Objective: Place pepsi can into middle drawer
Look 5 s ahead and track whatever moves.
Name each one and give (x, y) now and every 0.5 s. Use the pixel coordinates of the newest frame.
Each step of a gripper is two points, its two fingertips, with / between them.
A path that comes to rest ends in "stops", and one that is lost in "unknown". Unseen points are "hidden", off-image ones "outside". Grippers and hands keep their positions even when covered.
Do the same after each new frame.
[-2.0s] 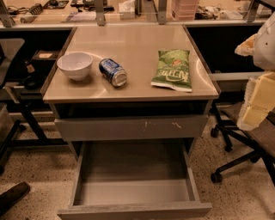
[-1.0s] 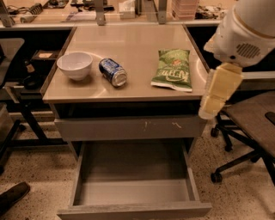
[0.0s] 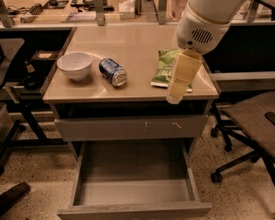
robot gripper with yellow fingers: (173, 101)/(181, 43) (153, 97)/(168, 43) (141, 90)/(160, 41) (132, 87)/(153, 41) (116, 88)/(139, 47) (106, 86)/(130, 49) (100, 81)/(127, 52) (100, 77)/(129, 52) (98, 77)/(128, 54) (96, 77)/(127, 57) (95, 79)/(127, 59)

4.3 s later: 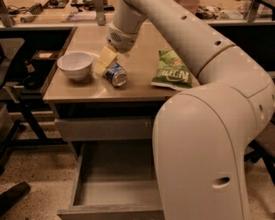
blue pepsi can: (113, 73) (113, 73) (113, 73) (113, 73) (113, 73) (112, 71) (112, 71) (112, 71) (114, 70) (122, 70) (126, 71)
robot gripper with yellow fingers: (96, 77)/(127, 56) (95, 78)/(127, 58) (94, 79)/(126, 61) (93, 81)/(126, 63) (96, 82)/(124, 65) (102, 80)/(119, 66) (105, 80)/(117, 67) (105, 80)/(117, 67) (107, 79)/(120, 66) (115, 80)/(128, 66) (119, 81)/(132, 67)

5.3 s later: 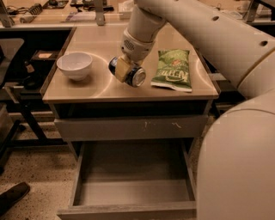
blue pepsi can: (127, 72) (134, 81) (139, 99) (141, 104) (142, 119) (142, 139) (141, 147) (142, 152) (142, 159) (141, 162) (142, 164)
robot gripper with yellow fingers: (119, 82)/(133, 67) (126, 91)/(141, 76) (129, 111)/(146, 95) (131, 116)/(148, 100) (131, 130)/(150, 114) (130, 149)/(150, 135) (129, 157)/(150, 143) (130, 161)/(150, 148) (130, 167)/(150, 156) (130, 170)/(150, 160) (130, 171)/(151, 162)

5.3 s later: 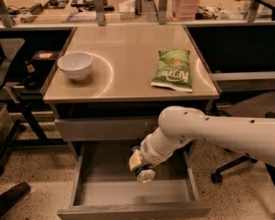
blue pepsi can: (142, 165) (142, 168) (142, 171) (142, 175) (142, 178) (139, 183) (137, 187) (136, 187) (135, 187) (133, 188) (132, 188)
robot gripper with yellow fingers: (131, 171)/(151, 163) (131, 174)/(151, 166) (132, 176)/(152, 170) (132, 179)/(152, 174) (132, 182)/(151, 178) (130, 186)/(148, 184) (128, 188)/(146, 189) (127, 188)/(145, 189) (126, 188)/(144, 189) (124, 188)/(141, 190) (124, 188)/(140, 190)

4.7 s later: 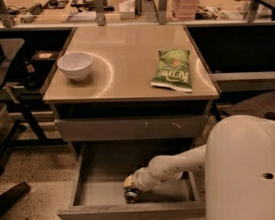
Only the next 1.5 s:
blue pepsi can: (132, 188) (132, 188) (131, 188) (126, 191)
robot gripper with yellow fingers: (124, 188)/(140, 190) (124, 188)/(140, 190) (122, 187)/(142, 191) (114, 181)/(147, 192)

